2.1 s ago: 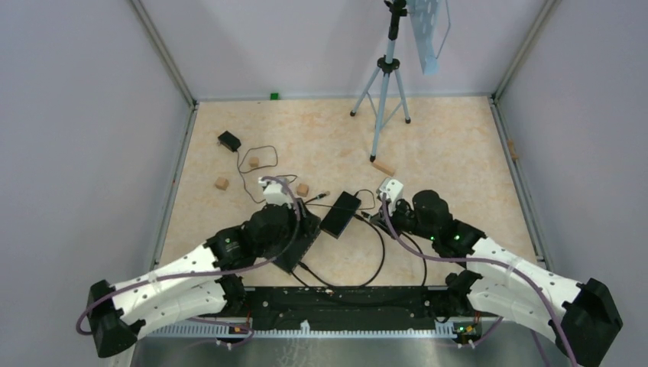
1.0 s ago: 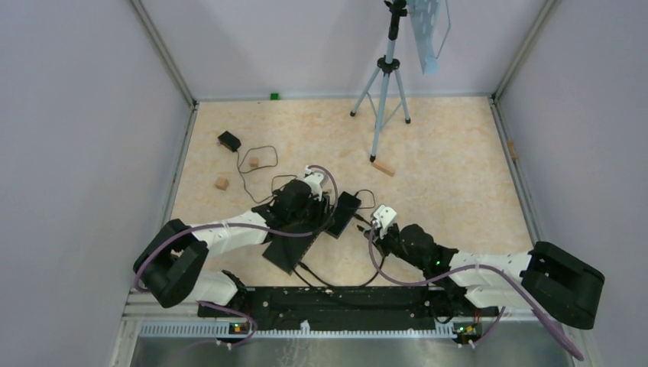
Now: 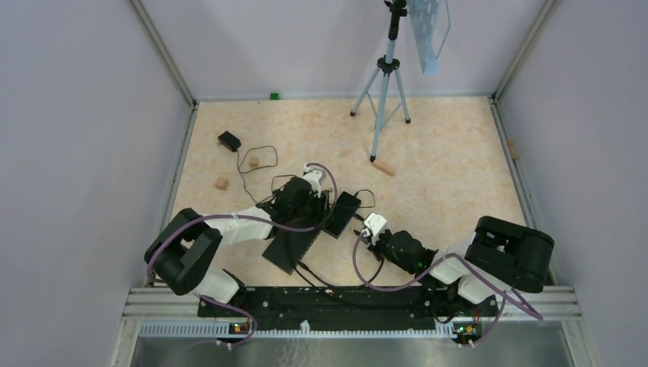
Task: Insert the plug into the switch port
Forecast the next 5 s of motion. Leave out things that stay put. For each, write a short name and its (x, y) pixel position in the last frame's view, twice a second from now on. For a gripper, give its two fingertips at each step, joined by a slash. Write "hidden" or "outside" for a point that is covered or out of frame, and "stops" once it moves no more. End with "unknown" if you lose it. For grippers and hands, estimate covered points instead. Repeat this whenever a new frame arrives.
robot's left gripper: (322, 214)/(333, 217) (326, 214)/(337, 217) (329, 214)/(337, 217) (331, 214)/(338, 216) (332, 213)/(338, 215) (331, 216)/(336, 218) (330, 213)/(336, 215) (330, 209)/(336, 211) (333, 206)/(339, 208) (339, 211)/(348, 215) (334, 217)/(345, 222)
robot's right gripper: (362, 236)/(362, 235) (358, 233)/(358, 232) (357, 233)/(358, 232) (358, 233)/(358, 232) (356, 231)/(357, 231) (356, 231)/(357, 230) (354, 226)/(354, 225) (351, 222)/(351, 222) (352, 220)/(353, 219) (360, 226)/(361, 225) (356, 236)/(357, 234)

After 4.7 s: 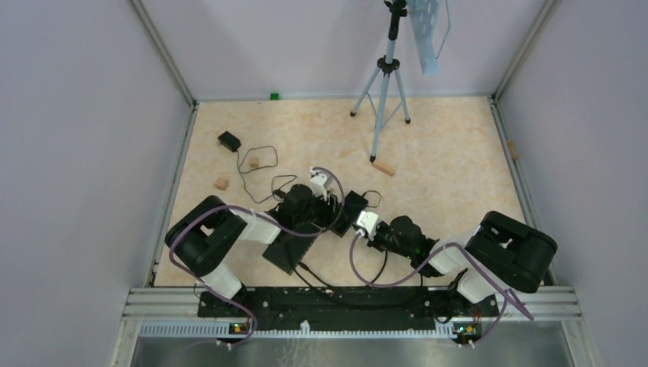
robot's left gripper: (337, 214)/(349, 219) (335, 219)/(344, 224) (332, 221)/(343, 225) (323, 216)/(338, 219) (317, 205)/(336, 210) (314, 202)/(333, 206) (321, 219)/(337, 221) (328, 219)/(341, 222) (329, 219)/(342, 222) (331, 215)/(339, 217) (336, 211)/(341, 213)
robot's right gripper: (359, 231)/(360, 230) (353, 241)/(356, 235) (356, 241)/(363, 229) (347, 229)/(364, 216) (356, 236)/(368, 226) (355, 235)/(361, 227) (353, 234)/(357, 229) (354, 233)/(356, 231) (355, 235)/(358, 232) (354, 229)/(355, 228) (355, 225)/(356, 224)

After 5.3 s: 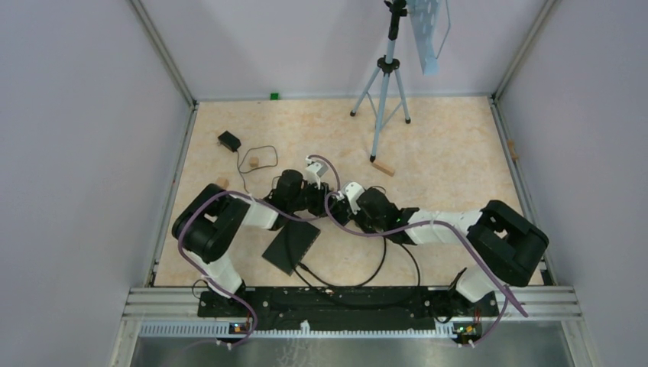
long black cable with plugs: (349, 301) (349, 301) (349, 301) (349, 301) (349, 301) (349, 301) (349, 301) (349, 301) (351, 303) (356, 314) (358, 326)
robot's left gripper: (338, 208)/(343, 210) (341, 209)/(346, 212) (342, 211)/(347, 214) (342, 211)/(347, 214) (329, 207)/(340, 210) (315, 210)/(332, 215) (286, 212)/(305, 213) (285, 214)/(301, 214) (294, 209)/(295, 209) (299, 221)/(300, 221) (304, 244)/(305, 244)
robot's right gripper: (356, 222)/(357, 221) (360, 224)/(361, 223) (363, 224)/(364, 223) (362, 225)/(363, 224) (352, 219)/(353, 218) (349, 219)/(356, 211) (345, 212)/(355, 203) (348, 216)/(358, 207) (351, 215)/(361, 208) (353, 201)/(365, 195) (356, 200)/(368, 194)

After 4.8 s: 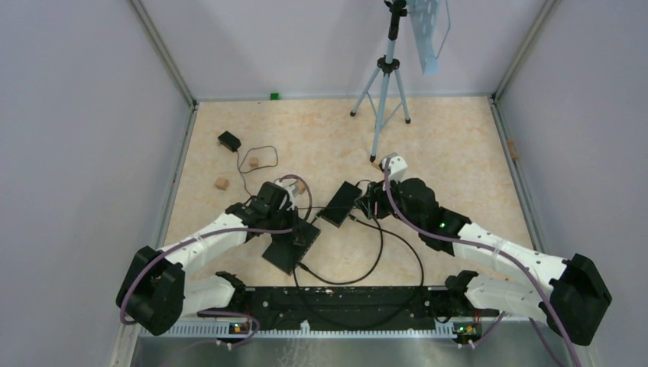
long black cable with plugs: (358, 326) (359, 326) (362, 316) (362, 310) (364, 307) (380, 306) stops
robot's left gripper: (303, 243)/(304, 243) (305, 234)/(305, 234) (313, 209)/(313, 209) (311, 199)/(311, 199) (301, 194)/(319, 199) (308, 172)/(316, 201) (319, 178)/(320, 215) (327, 188)/(324, 214) (329, 190)/(325, 214) (330, 198)/(327, 211) (330, 197)/(328, 212)
robot's right gripper: (356, 200)/(368, 194) (358, 200)/(370, 194) (341, 183)/(356, 187) (316, 172)/(328, 180) (311, 175)/(312, 175) (333, 196)/(333, 195) (338, 210)/(338, 208) (334, 213)/(334, 212) stops

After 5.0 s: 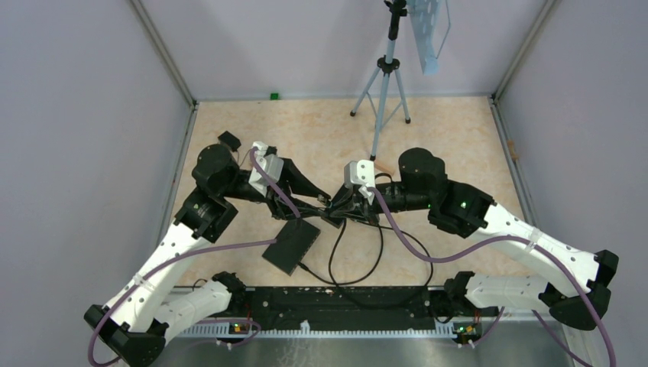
long black cable with plugs: (385, 306) (385, 306) (385, 306) (385, 306) (385, 306) (385, 306) (381, 300) (364, 261) (374, 264) (397, 311) (432, 316)
robot's left gripper: (330, 197)/(328, 212) (330, 197)/(327, 211) (328, 202)/(328, 202) (324, 195)/(324, 195) (322, 192)/(322, 192) (322, 192)/(322, 192) (312, 158)/(326, 183) (290, 165)/(312, 174) (282, 169)/(305, 173) (278, 176)/(301, 179) (285, 182)/(306, 186)
robot's right gripper: (330, 212)/(330, 210) (330, 212)/(330, 210) (329, 214)/(329, 211) (327, 213)/(332, 194) (325, 197)/(328, 183) (319, 198)/(320, 194) (331, 172)/(332, 171) (366, 92)/(367, 90) (353, 94)/(353, 93) (296, 226)/(295, 225) (338, 278)/(337, 277)

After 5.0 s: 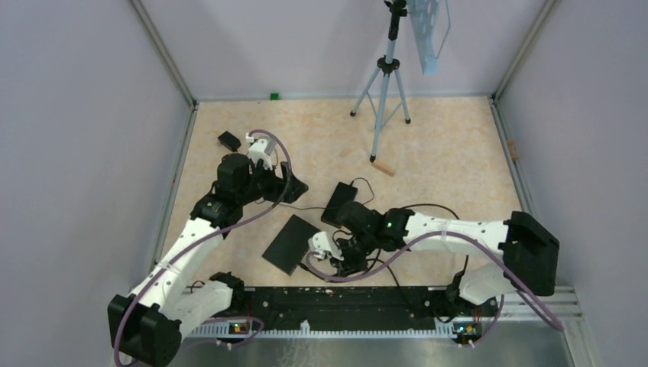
small black network switch: (339, 204) (340, 199) (351, 179) hidden (350, 178) stops
large black network switch: (292, 244) (292, 244) (292, 244) (292, 245) (296, 250) (301, 253) (304, 252) (305, 245) stops
long black cable with plugs: (435, 316) (435, 314) (425, 311) (416, 307) (428, 310) (433, 316) (431, 313) (428, 309) (436, 320) stops
short black patch cable: (364, 274) (363, 268) (364, 252) (368, 255) (374, 256) (380, 257) stops
robot's left gripper: (286, 182)/(306, 186) (285, 183)/(306, 187) (275, 194)/(298, 192) (269, 221)/(292, 212) (280, 248)/(303, 240) (288, 243)/(307, 238) (296, 223)/(316, 220) (296, 208)/(316, 204) (288, 226)/(307, 224) (291, 235)/(308, 233) (292, 236)/(309, 234)
robot's right gripper: (339, 275)/(339, 274) (345, 230)/(346, 229) (352, 196)/(352, 195) (335, 219)/(335, 218) (335, 230)/(336, 229) (327, 241)/(328, 240) (325, 232)/(325, 231) (339, 215)/(340, 214) (344, 237)/(344, 236) (344, 251)/(344, 250) (338, 247)/(339, 246)

